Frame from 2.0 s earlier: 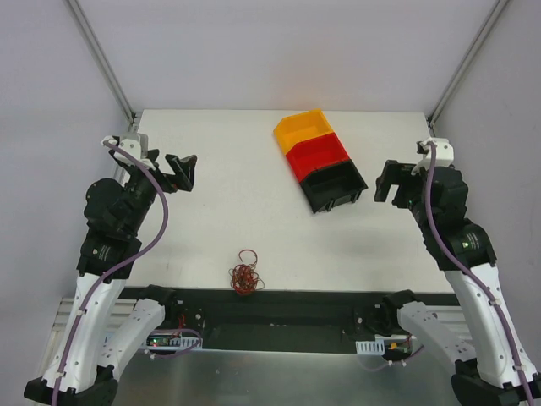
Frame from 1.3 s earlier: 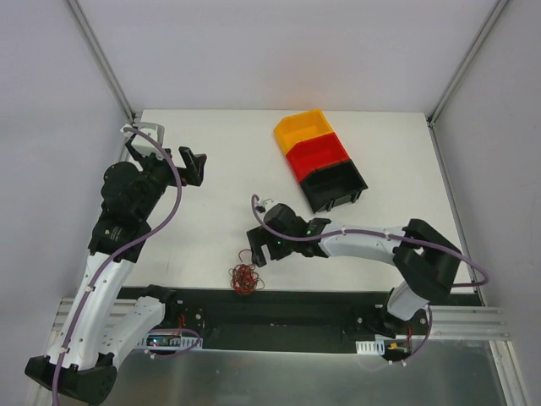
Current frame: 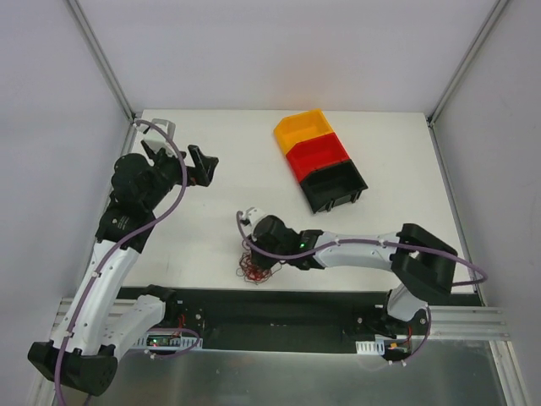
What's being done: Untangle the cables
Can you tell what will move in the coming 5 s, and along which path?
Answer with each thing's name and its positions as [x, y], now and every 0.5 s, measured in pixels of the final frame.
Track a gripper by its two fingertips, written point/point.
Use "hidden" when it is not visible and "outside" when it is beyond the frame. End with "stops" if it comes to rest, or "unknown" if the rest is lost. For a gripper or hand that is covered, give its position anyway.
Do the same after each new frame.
red cable: [255, 266] [283, 224] [294, 207] [293, 208] [286, 214] [283, 221] [278, 225] [271, 228] [270, 219] [268, 212] [265, 217]
thin black cable: [256, 266] [282, 226] [292, 209] [291, 210] [284, 212] [280, 214] [276, 209] [273, 199] [270, 203] [267, 228] [254, 227]
thin black cable: [258, 268] [284, 227] [295, 211] [293, 212] [286, 217] [285, 222] [280, 226] [272, 230] [271, 215] [269, 208] [265, 214]
thin black cable: [254, 266] [281, 226] [292, 209] [291, 210] [285, 216] [282, 220] [277, 223] [271, 227] [270, 212] [267, 205] [261, 213]
robot's left gripper: [187, 152]/[217, 158] [253, 176]/[264, 177] [275, 195]/[280, 195] [281, 200]/[284, 200] [274, 193]/[275, 193] [269, 188]/[270, 188] [278, 192]/[278, 192] [275, 151]/[275, 152] [273, 145]/[273, 145] [267, 244]/[272, 243] [248, 211]/[261, 211]
robot's right gripper: [253, 260]/[253, 260] [292, 208]/[292, 208] [299, 200]/[299, 200] [299, 200]/[299, 200] [309, 209]/[316, 209] [292, 221]/[312, 216] [272, 206]/[283, 208] [277, 215]/[284, 217] [290, 224]/[304, 224] [297, 231]/[315, 230] [287, 221]/[302, 221]

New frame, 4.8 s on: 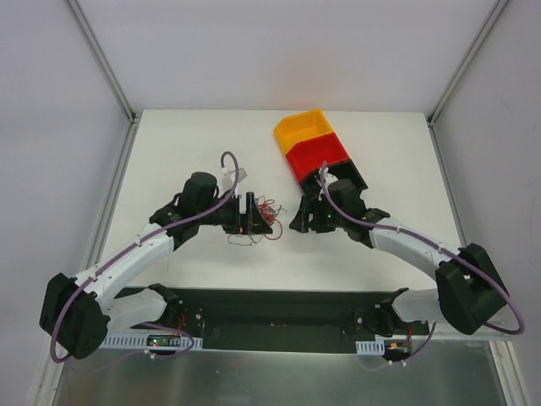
red cable: [265, 217] [263, 217] [260, 229] [257, 240] [240, 240] [209, 233] [250, 228] [259, 229] [258, 217] [270, 206] [272, 208]
thin black cable: [255, 227] [252, 228] [252, 228] [252, 227] [239, 203] [220, 167] [251, 176] [259, 182] [244, 157] [230, 124] [239, 144]
thin black cable: [266, 213] [261, 216] [257, 227] [252, 237] [235, 234] [207, 221] [250, 217] [259, 219] [254, 214] [265, 203] [271, 206]
thin black cable: [263, 212] [258, 216] [253, 225] [249, 235] [231, 232] [202, 219] [246, 214] [255, 215] [249, 212] [260, 201] [264, 198]
robot's left gripper: [256, 228]/[272, 229] [241, 215]/[254, 211] [250, 219]/[251, 219] [260, 217]/[261, 217] [224, 119]/[224, 120] [232, 110]/[233, 110] [252, 150]/[253, 150] [261, 145]/[261, 145] [233, 61]/[234, 61] [219, 55]/[220, 55] [230, 76]/[231, 76]
robot's right gripper: [291, 226]/[307, 225] [271, 206]/[284, 210] [258, 219]/[274, 220] [240, 214]/[258, 214] [268, 217]/[283, 218] [272, 210]/[294, 209] [255, 215]/[269, 205] [246, 195]/[259, 186] [250, 229]/[255, 227] [265, 227]/[279, 224] [253, 214]/[270, 203]

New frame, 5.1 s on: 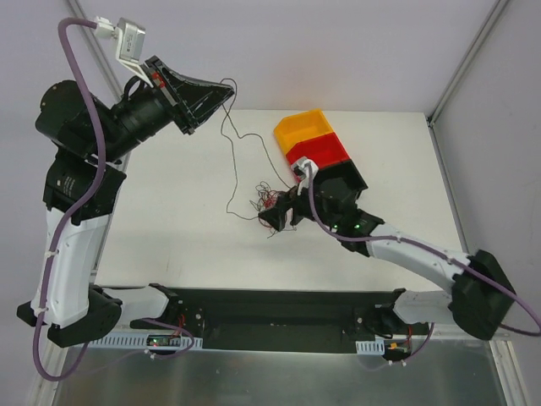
thin black cable: [243, 153] [258, 186] [259, 199] [261, 211] [255, 195] [307, 149] [338, 128] [337, 147] [333, 180] [333, 187] [333, 187]
robot's left gripper: [233, 86]/[234, 87] [258, 144]/[258, 145] [256, 166]/[256, 166] [254, 171]/[254, 172] [239, 150]/[253, 167] [195, 140]/[226, 145] [198, 143]/[229, 147] [203, 144]/[233, 149] [206, 145]/[235, 150] [209, 146]/[238, 151] [211, 146]/[238, 151]
robot's right gripper: [259, 214]/[276, 200] [289, 210]/[309, 190] [262, 205]/[277, 181] [255, 190]/[265, 175] [265, 172]/[265, 172] [323, 117]/[323, 117] [351, 118]/[351, 118] [355, 135]/[355, 135] [343, 169]/[343, 169] [339, 190]/[339, 190] [333, 178]/[349, 177]

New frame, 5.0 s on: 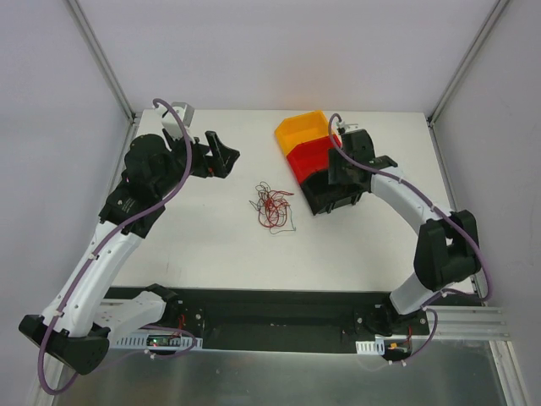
red cable: [274, 209] [274, 209] [274, 209] [274, 209] [274, 209] [274, 209] [258, 228] [243, 245] [243, 245] [243, 244] [249, 228]
thin black cable: [276, 211] [276, 211] [276, 211] [276, 211] [276, 211] [276, 211] [261, 230] [249, 248] [249, 248] [249, 248] [282, 223]
thin black cable: [263, 197] [263, 197] [263, 197] [263, 197] [263, 197] [263, 197] [245, 217] [230, 235] [230, 235] [230, 236] [236, 227]
robot's left gripper: [210, 146]/[238, 151] [211, 147]/[238, 150] [214, 148]/[241, 151] [214, 149]/[240, 150] [217, 149]/[240, 148] [225, 154]/[242, 148] [218, 154]/[232, 146] [221, 157]/[233, 151] [240, 213]/[257, 211] [236, 239]/[253, 238] [236, 238]/[252, 236]
robot's right gripper: [333, 177]/[350, 176] [330, 156]/[351, 154] [354, 163]/[367, 162] [337, 178]/[337, 178] [334, 180]/[342, 180] [295, 179]/[319, 176] [264, 209]/[270, 208] [261, 228]/[275, 223] [265, 250]/[275, 250] [266, 258]/[266, 258] [328, 203]/[328, 203]

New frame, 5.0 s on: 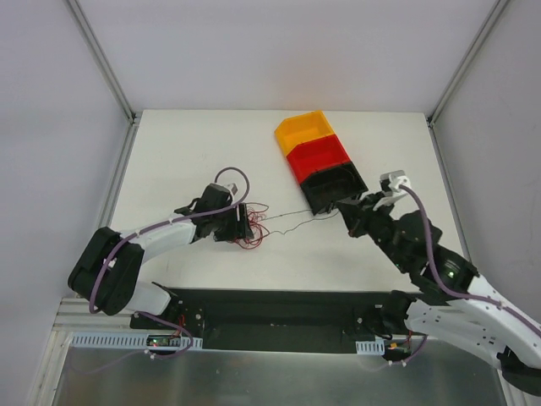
red cable: [249, 227] [234, 243] [237, 242] [240, 240] [242, 239] [221, 245] [212, 248] stops
thin black cable: [284, 222] [351, 222] [352, 218] [352, 214] [351, 212] [355, 202] [343, 180] [326, 153] [318, 148] [313, 153] [313, 157]
thin black cable: [237, 227] [212, 232] [212, 231] [213, 231] [213, 231] [191, 238] [181, 241] stops
robot's left gripper: [236, 237]/[252, 235] [207, 228]/[220, 220] [214, 213]/[227, 208] [265, 224]/[284, 231] [268, 216]/[269, 216] [226, 223]/[237, 221] [230, 174]/[255, 176] [202, 154]/[233, 160] [200, 160]/[230, 166] stops
robot's right gripper: [339, 201]/[339, 201] [429, 197]/[429, 197] [413, 198]/[413, 198] [409, 199]/[409, 199] [417, 200]/[417, 200] [429, 197]/[429, 197] [367, 162]/[367, 162] [354, 112]/[354, 112] [346, 109]/[346, 109] [331, 126]/[331, 126] [326, 150]/[326, 150]

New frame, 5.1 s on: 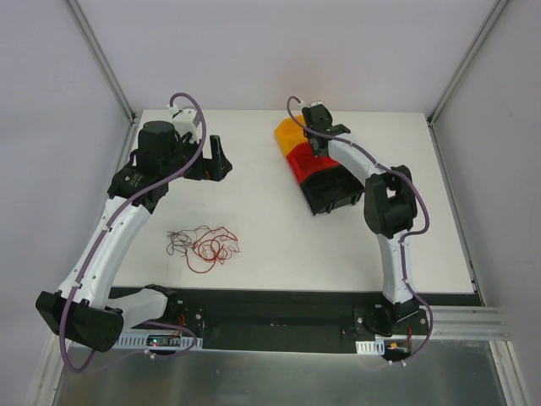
thin black cable: [313, 157] [313, 157] [309, 159] [305, 161] [300, 163] [303, 162] [321, 158] stops
robot's right gripper: [326, 149]/[326, 149] [322, 156]/[337, 151] [319, 137]/[343, 131] [302, 158]/[323, 156] [276, 161]/[291, 162] [288, 159]/[288, 159] [327, 149]/[327, 149] [316, 154]/[322, 156] [314, 141]/[329, 144] [308, 147]/[319, 149] [309, 147]/[309, 147]

